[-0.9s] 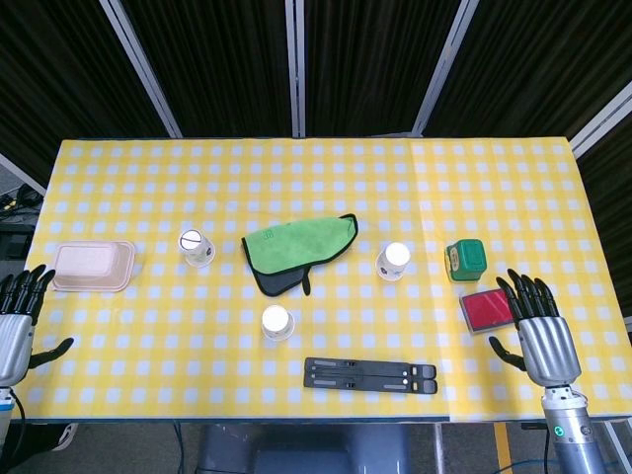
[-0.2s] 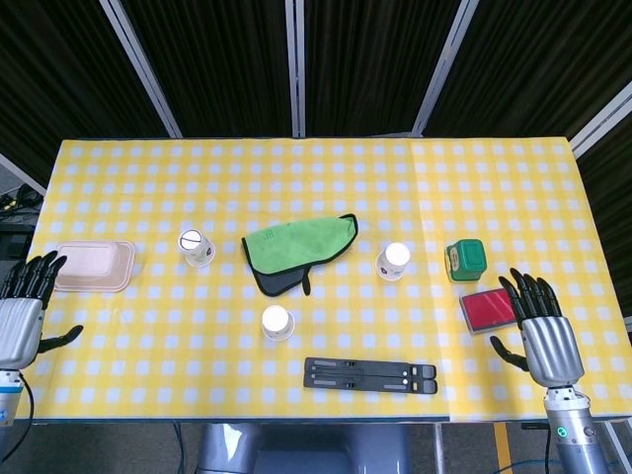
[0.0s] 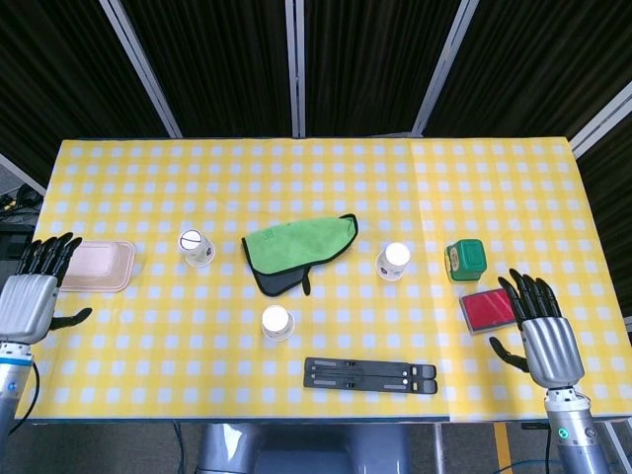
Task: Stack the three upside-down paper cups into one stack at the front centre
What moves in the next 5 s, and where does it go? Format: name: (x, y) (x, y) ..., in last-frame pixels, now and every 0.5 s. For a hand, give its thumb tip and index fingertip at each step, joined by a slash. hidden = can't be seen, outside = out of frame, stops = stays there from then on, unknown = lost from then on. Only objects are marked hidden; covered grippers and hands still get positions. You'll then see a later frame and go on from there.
white paper cup with black line: (196, 248) (196, 248) (196, 248) (196, 248) (197, 251) (214, 238) (247, 291) (263, 315) (275, 321) stops
left robot hand: (91, 309)/(81, 238) (129, 274)/(135, 222) (158, 265)/(167, 216) (181, 257)/(190, 218) (188, 259)/(196, 230) (201, 248)/(211, 217) (229, 302)/(248, 273) (243, 323)/(264, 295) (254, 331)/(279, 282) (198, 327)/(212, 264) (134, 327)/(134, 258)
right robot hand: (491, 338)/(499, 277) (494, 337)/(505, 276) (499, 333)/(510, 272) (504, 329)/(518, 268) (506, 328)/(521, 267) (504, 329)/(519, 268) (507, 328)/(524, 266) (508, 328)/(527, 266) (513, 327)/(533, 265) (503, 322)/(520, 261) (470, 304)/(474, 250)

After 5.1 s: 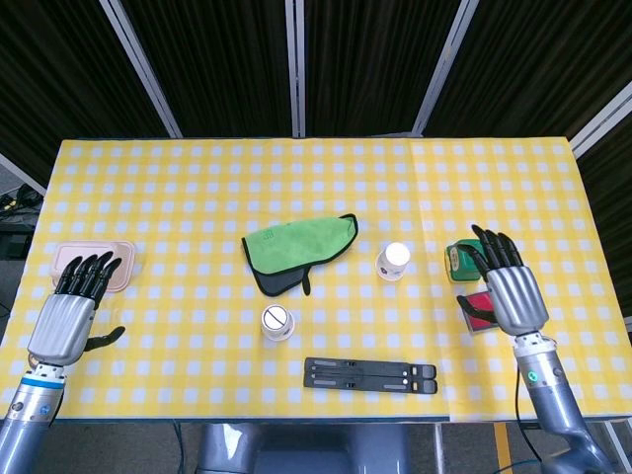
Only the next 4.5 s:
white paper cup with plain base: (393, 261) (393, 261) (392, 261) (393, 262) (371, 262) (311, 290) (277, 312) (275, 315) stops
left robot hand: (123, 329)/(120, 260) (110, 326)/(101, 256) (108, 324)/(98, 254) (109, 324)/(100, 255) (109, 323)/(99, 254) (108, 323)/(99, 254) stops
right robot hand: (458, 297)/(457, 246) (398, 279)/(388, 236) (393, 274)/(385, 239) (397, 272)/(390, 242) (378, 274)/(370, 245) (323, 304)/(309, 273) (291, 327)/(272, 296) (289, 329)/(269, 299) (289, 331)/(269, 300) (305, 326)/(284, 290)

